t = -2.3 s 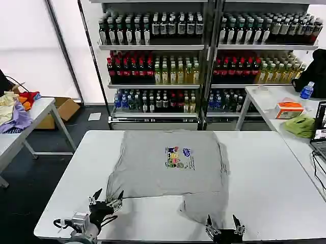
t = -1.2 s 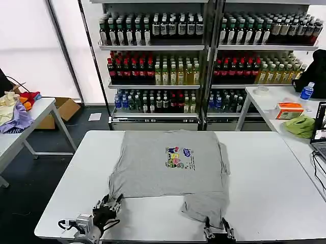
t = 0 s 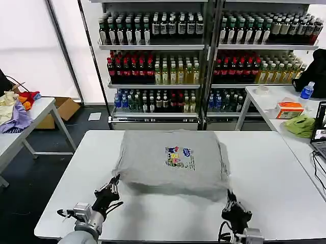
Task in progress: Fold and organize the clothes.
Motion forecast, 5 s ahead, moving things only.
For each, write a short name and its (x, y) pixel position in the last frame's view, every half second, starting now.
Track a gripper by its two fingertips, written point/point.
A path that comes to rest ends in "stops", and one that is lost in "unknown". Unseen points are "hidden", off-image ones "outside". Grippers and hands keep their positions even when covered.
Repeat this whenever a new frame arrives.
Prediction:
gray printed T-shirt: (173, 163) (173, 156) (172, 153) stops
robot's left gripper: (120, 174)/(120, 174) (124, 163)/(124, 163) (126, 156)/(126, 156) (117, 153)/(132, 153) (116, 154)/(131, 154) (115, 157)/(131, 157) (114, 160)/(130, 160) (114, 163)/(130, 163) (110, 163)/(125, 163) (119, 168)/(119, 168) (120, 170)/(120, 170)
robot's right gripper: (231, 178)/(231, 178) (226, 159)/(226, 159) (219, 150)/(219, 150) (203, 148)/(219, 146) (203, 148)/(220, 147) (213, 152)/(231, 152) (226, 158)/(244, 159) (223, 161)/(240, 162) (217, 164)/(234, 165) (224, 172)/(224, 172) (224, 173)/(224, 173)

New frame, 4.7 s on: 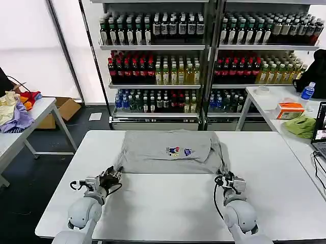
gray printed T-shirt: (172, 152) (174, 154) (175, 160) (176, 167) (178, 179) (178, 187) (178, 189) stops
robot's left gripper: (119, 169)/(119, 169) (119, 170)/(119, 170) (115, 169)/(115, 169) (110, 183)/(111, 183) (107, 198)/(107, 199) (98, 207)/(118, 209) (105, 211)/(125, 214) (101, 185)/(121, 186) (116, 159)/(134, 163) (124, 150)/(139, 154) (123, 150)/(137, 153)
robot's right gripper: (225, 173)/(225, 173) (225, 173)/(225, 173) (231, 173)/(231, 173) (240, 193)/(240, 193) (244, 203)/(244, 203) (233, 213)/(255, 214) (238, 210)/(261, 211) (255, 174)/(280, 178) (241, 145)/(262, 146) (216, 137)/(233, 137) (207, 138)/(222, 138)

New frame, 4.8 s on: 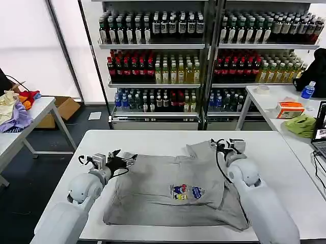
gray printed T-shirt: (178, 190) (178, 190) (178, 190) (178, 190) (177, 190) (177, 190) (177, 190) (176, 191) (175, 195) (176, 198) (177, 200)
robot's left gripper: (123, 150)/(138, 154) (123, 150)/(137, 153) (122, 152)/(136, 155) (129, 156)/(129, 156) (132, 158)/(132, 158) (132, 156)/(132, 156) (133, 150)/(133, 150) (131, 155)/(131, 155) (133, 166)/(133, 166) (130, 172)/(130, 172) (128, 181)/(128, 182)
robot's right gripper: (210, 137)/(225, 137) (205, 141)/(220, 141) (204, 144)/(218, 144) (211, 148)/(211, 148) (210, 149)/(210, 149) (211, 144)/(211, 144) (213, 137)/(213, 137) (218, 147)/(218, 147) (226, 163)/(226, 163) (231, 172)/(231, 172) (235, 187)/(235, 187)

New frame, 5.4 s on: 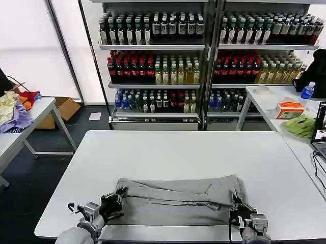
gray printed T-shirt: (177, 202) (177, 202) (177, 202) (177, 202) (178, 202) (153, 198) (121, 192) (105, 189) (119, 191) (125, 192) (128, 192)
robot's left gripper: (119, 185)/(135, 191) (116, 182)/(132, 187) (111, 180)/(129, 183) (115, 187)/(129, 188) (123, 192)/(123, 192) (119, 190)/(119, 190) (70, 171)/(70, 171) (51, 158)/(51, 158) (103, 170)/(103, 170) (133, 176)/(133, 176) (148, 178)/(148, 178)
robot's right gripper: (234, 195)/(234, 195) (226, 198)/(245, 197) (236, 180)/(257, 180) (236, 173)/(258, 173) (238, 169)/(260, 170) (241, 164)/(264, 167) (240, 160)/(262, 162) (244, 161)/(267, 164) (247, 166)/(271, 170) (248, 170)/(272, 174) (251, 171)/(275, 175)

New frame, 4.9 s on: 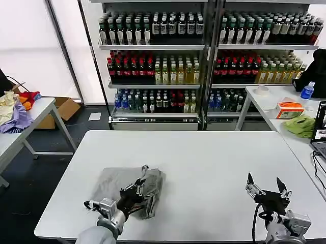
gray printed T-shirt: (128, 192) (129, 192) (130, 193) (130, 193) (130, 193) (130, 193) (130, 193) (130, 193) (130, 193) (122, 192) (91, 190)
robot's left gripper: (146, 178)/(146, 178) (153, 180)/(153, 180) (156, 188)/(172, 193) (142, 169)/(159, 170) (99, 176)/(117, 177) (92, 178)/(110, 180) (94, 180)/(111, 182) (98, 182)/(115, 183) (109, 188)/(109, 188) (106, 189)/(106, 189) (62, 184)/(62, 184)
robot's right gripper: (251, 171)/(275, 175) (251, 173)/(276, 177) (252, 172)/(276, 177) (248, 170)/(272, 173) (238, 167)/(260, 169) (237, 168)/(259, 170) (233, 169)/(254, 171) (233, 171)/(256, 172) (235, 169)/(257, 171) (234, 168)/(256, 169) (228, 162)/(249, 163)

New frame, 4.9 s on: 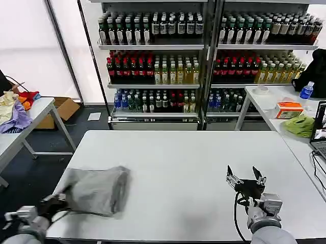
gray printed T-shirt: (94, 191) (78, 187) (103, 183) (156, 180) (169, 184) (169, 184) (169, 184) (169, 184) (178, 184) (188, 183) (197, 182)
robot's left gripper: (74, 186)/(74, 186) (42, 174)/(42, 174) (96, 168)/(96, 168) (167, 169)/(184, 178) (180, 163)/(197, 172) (146, 158)/(162, 167) (121, 160)/(138, 167) (116, 163)/(133, 169) (116, 164)/(133, 170) (118, 168)/(136, 173) (118, 170)/(136, 175)
robot's right gripper: (229, 164)/(250, 164) (227, 160)/(248, 160) (242, 165)/(264, 167) (259, 177)/(283, 181) (250, 180)/(272, 185) (212, 171)/(229, 176) (194, 179)/(202, 181) (196, 181)/(196, 181) (212, 175)/(229, 177) (214, 167)/(232, 166) (184, 181)/(200, 174)

